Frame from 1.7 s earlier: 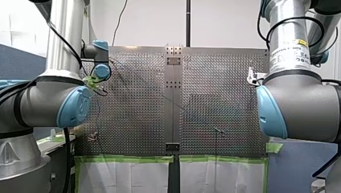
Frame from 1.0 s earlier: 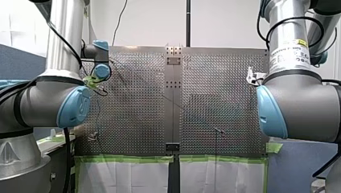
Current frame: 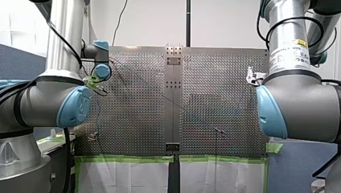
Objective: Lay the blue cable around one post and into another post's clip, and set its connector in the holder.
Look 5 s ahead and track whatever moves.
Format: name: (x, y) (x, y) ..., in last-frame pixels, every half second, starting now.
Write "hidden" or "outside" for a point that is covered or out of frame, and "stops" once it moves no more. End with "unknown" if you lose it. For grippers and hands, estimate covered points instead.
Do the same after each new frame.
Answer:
robot's left gripper: (103, 68) (103, 68) (103, 68) (104, 68) (107, 71) (106, 75) (103, 71) (108, 67) (116, 81) (123, 88) (130, 95)

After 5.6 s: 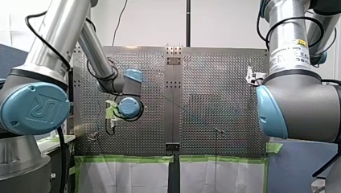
robot's left gripper: (139, 111) (151, 115) (154, 115) (155, 116) (160, 115) (169, 117) (174, 119) (175, 115) (174, 114) (170, 115) (159, 114)

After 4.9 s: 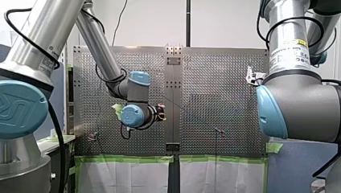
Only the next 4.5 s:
robot's left gripper: (162, 114) (151, 113) (140, 113) (135, 113) stops

